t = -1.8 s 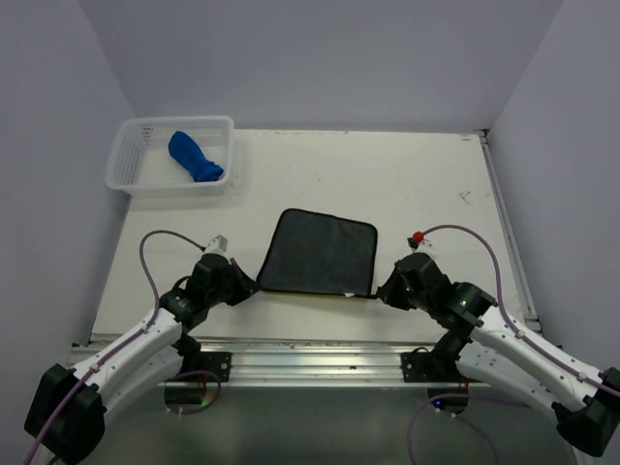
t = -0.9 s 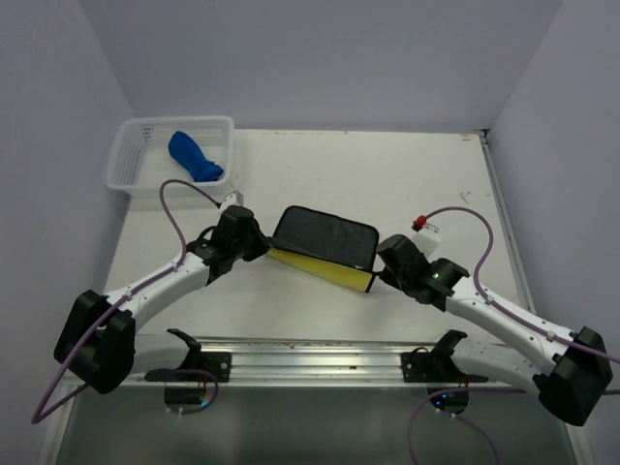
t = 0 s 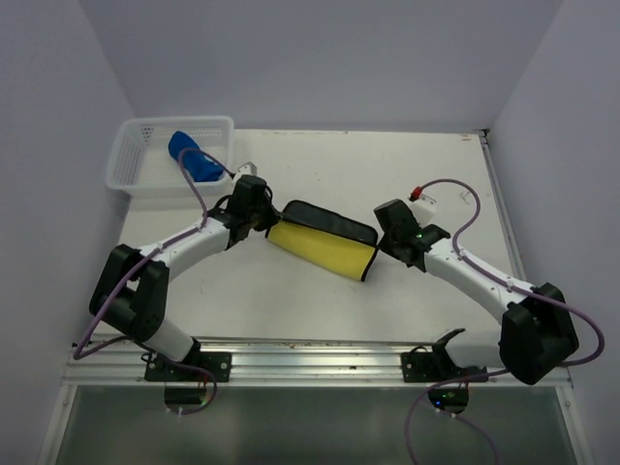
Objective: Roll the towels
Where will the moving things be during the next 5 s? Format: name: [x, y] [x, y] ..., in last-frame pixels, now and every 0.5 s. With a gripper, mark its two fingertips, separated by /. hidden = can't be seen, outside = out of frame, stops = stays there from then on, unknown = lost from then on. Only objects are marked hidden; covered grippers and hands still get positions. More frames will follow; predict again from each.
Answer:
yellow and black towel: [324, 240] [324, 239] [325, 238] [325, 237] [325, 236] [325, 235] [325, 235] [323, 237] [320, 240] [320, 247] [316, 252]
robot's left gripper: [280, 216]/[280, 216] [282, 214]/[282, 214] [286, 211]/[286, 211] [284, 209]/[289, 207] [281, 209]/[290, 205] [275, 213]/[285, 209] [277, 220]/[281, 219] [278, 233]/[278, 233] [273, 242]/[273, 242] [271, 266]/[271, 266] [266, 269]/[266, 269]
robot's right gripper: [390, 244]/[390, 244] [390, 239]/[390, 239] [392, 233]/[392, 233] [391, 232]/[391, 232] [389, 231]/[389, 231] [387, 224]/[389, 225] [386, 216]/[401, 223] [356, 231]/[360, 232] [325, 245]/[326, 245] [290, 257]/[291, 257] [305, 270]/[309, 270]

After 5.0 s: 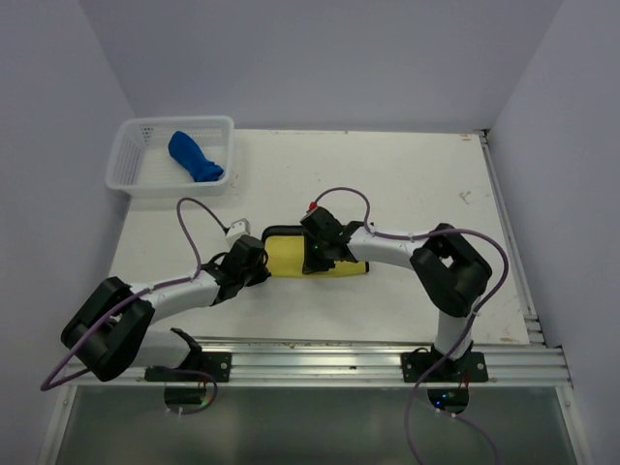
yellow and black towel: [316, 252] [318, 249] [322, 247] [323, 246] [323, 248] [323, 248] [323, 249] [323, 249] [325, 248] [329, 249] [336, 252]
robot's left gripper: [266, 269]/[266, 269] [268, 266]/[268, 266] [272, 260]/[272, 260] [274, 259]/[274, 259] [275, 262]/[275, 262] [276, 269]/[276, 269] [277, 269]/[277, 269] [278, 269]/[278, 269] [279, 269]/[279, 269] stops
robot's right gripper: [305, 270]/[308, 270] [323, 265]/[327, 265] [355, 264]/[360, 265] [365, 266]/[372, 266] [371, 268]/[382, 269] [369, 271]/[380, 273] [374, 269]/[385, 271] [372, 271]/[384, 272] [370, 263]/[386, 265] [372, 265]/[381, 266] [380, 267]/[380, 267]

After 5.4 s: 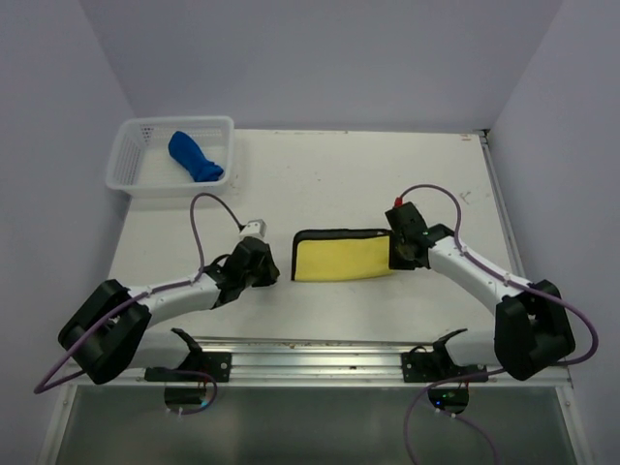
yellow and black towel: [342, 255] [336, 255] [331, 256] [326, 256] [322, 256] [320, 256] stops
robot's left gripper: [274, 272]/[278, 272] [286, 274]/[288, 273] [291, 275]/[293, 274] [292, 275]/[293, 275] [292, 275]/[293, 275] [292, 275]/[294, 275] [292, 276]/[294, 276] [289, 278]/[291, 278] [280, 266]/[285, 266] [296, 243]/[303, 244] [295, 247]/[304, 247]
robot's right gripper: [396, 266]/[396, 266] [381, 261]/[381, 261] [352, 254]/[352, 254] [324, 252]/[324, 252] [310, 263]/[310, 263] [305, 270]/[305, 270] [301, 275]/[304, 274] [296, 265]/[310, 260] [337, 261]/[341, 261] [340, 272]/[341, 271] [337, 277]/[337, 277]

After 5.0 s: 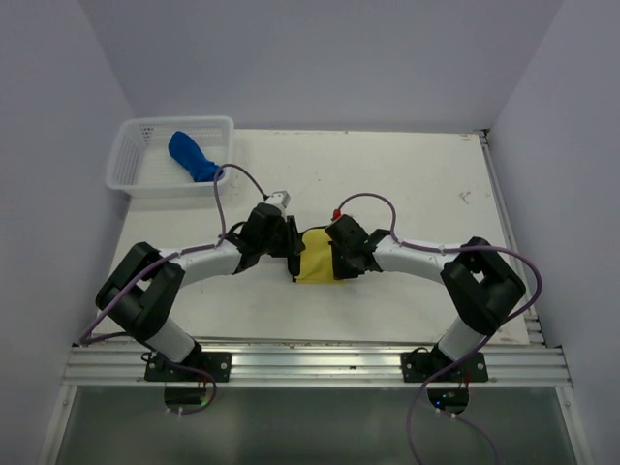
yellow and black towel: [317, 255] [316, 254] [315, 253] [314, 252] [313, 253] [311, 256] [312, 258] [312, 259] [313, 259] [310, 261] [307, 266]
robot's left gripper: [294, 246]/[304, 246] [300, 239]/[307, 238] [298, 241]/[302, 241] [299, 239]/[299, 239] [290, 234]/[290, 234] [281, 249]/[282, 249] [275, 234]/[286, 233] [294, 254]/[295, 254] [297, 280]/[297, 280] [295, 284]/[295, 284] [292, 288]/[292, 288]
robot's right gripper: [336, 277]/[336, 277] [335, 276]/[335, 276] [334, 276]/[334, 276] [334, 276]/[334, 276] [334, 276]/[334, 276] [332, 276]/[333, 276] [328, 269]/[332, 268] [325, 238]/[325, 238] [325, 246]/[325, 246] [321, 244]/[321, 244] [318, 230]/[319, 230]

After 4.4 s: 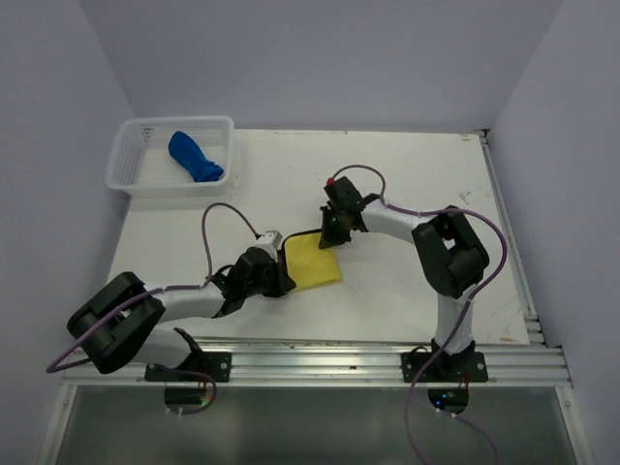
yellow and black towel: [311, 261] [308, 265] [305, 268] [304, 268] [305, 268] [305, 268] [305, 267] [305, 267] [308, 267] [315, 270] [318, 272]
robot's left gripper: [295, 284]/[295, 284] [292, 287]/[292, 287] [288, 291]/[288, 291] [287, 293]/[287, 293] [290, 293]/[290, 293] [292, 293]/[292, 293] [293, 293]/[293, 293] [293, 293]/[293, 293] [291, 291]/[291, 291] [296, 261]/[306, 261] [322, 242]/[334, 242]
robot's right gripper: [322, 245]/[322, 245] [318, 229]/[319, 229] [322, 239]/[322, 239] [323, 226]/[332, 226] [336, 281]/[346, 284] [329, 277]/[339, 281] [332, 287]/[336, 289] [332, 288]/[332, 288] [334, 288]/[334, 288] [346, 288]/[346, 288] [351, 290]/[351, 290]

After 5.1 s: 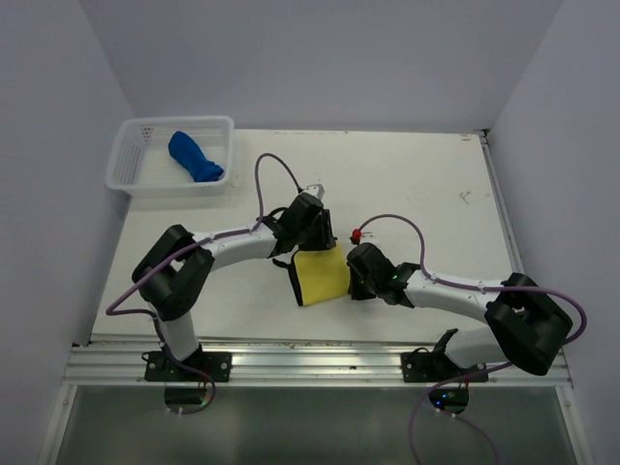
robot's left gripper: [322, 244]/[334, 244] [330, 239]/[343, 239] [324, 244]/[338, 245] [330, 241]/[332, 242] [329, 241]/[329, 241] [325, 240]/[325, 240] [330, 239]/[330, 239] [324, 242]/[324, 242] [323, 241]/[325, 240] [324, 222]/[337, 220] [325, 246]/[338, 246]
robot's right gripper: [351, 290]/[351, 290] [349, 289]/[349, 289] [347, 288]/[347, 288] [345, 288]/[345, 288] [346, 289]/[346, 289] [342, 287]/[346, 286] [339, 286]/[356, 284] [332, 286]/[344, 285] [337, 291]/[338, 290] stops

